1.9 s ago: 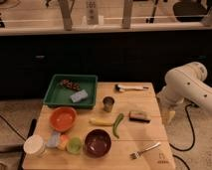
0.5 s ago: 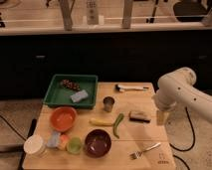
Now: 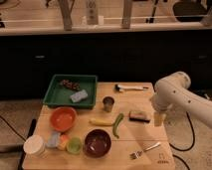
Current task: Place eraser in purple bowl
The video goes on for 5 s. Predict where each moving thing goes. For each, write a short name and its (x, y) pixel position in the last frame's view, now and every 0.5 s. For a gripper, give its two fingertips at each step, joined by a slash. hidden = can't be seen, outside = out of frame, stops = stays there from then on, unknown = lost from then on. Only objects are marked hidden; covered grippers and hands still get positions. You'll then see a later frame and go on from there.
robot's right gripper: (157, 125)/(151, 103) (154, 125)/(148, 104) (151, 125)/(145, 104) (149, 125)/(144, 105) (148, 126)/(142, 107) (148, 127)/(142, 108) (147, 127)/(142, 108) (147, 127)/(141, 109) (146, 125)/(141, 111) (145, 121)/(143, 116) (146, 117)/(146, 116)

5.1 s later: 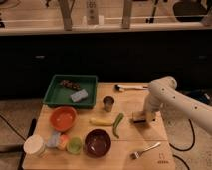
wooden eraser with black felt: (144, 117) (146, 119) (142, 121) (137, 123) (133, 126) (130, 128) (129, 129) (127, 130) (125, 132) (123, 132) (122, 132)
robot's right gripper: (147, 117)/(146, 115) (149, 118)/(148, 117) (145, 120)/(144, 118) (140, 122)/(139, 120) (136, 124)/(136, 122) (133, 125)/(132, 124) (131, 126)/(130, 125) (128, 128)/(128, 126) (126, 129)/(125, 128) (125, 129)/(123, 127) (124, 129)/(122, 127)

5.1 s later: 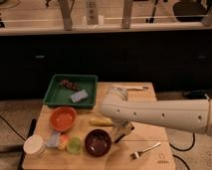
wooden eraser with black felt: (122, 132) (119, 133) (116, 134) (114, 134) (112, 134) (110, 134) (110, 135) (110, 135) stops
robot's right gripper: (124, 130)/(122, 127) (121, 131)/(119, 128) (118, 131)/(116, 128) (115, 131)/(113, 129) (114, 132)/(111, 128) (113, 132)/(109, 129) (112, 133)/(108, 130) (113, 134)/(106, 129) (113, 134)/(106, 130) stops

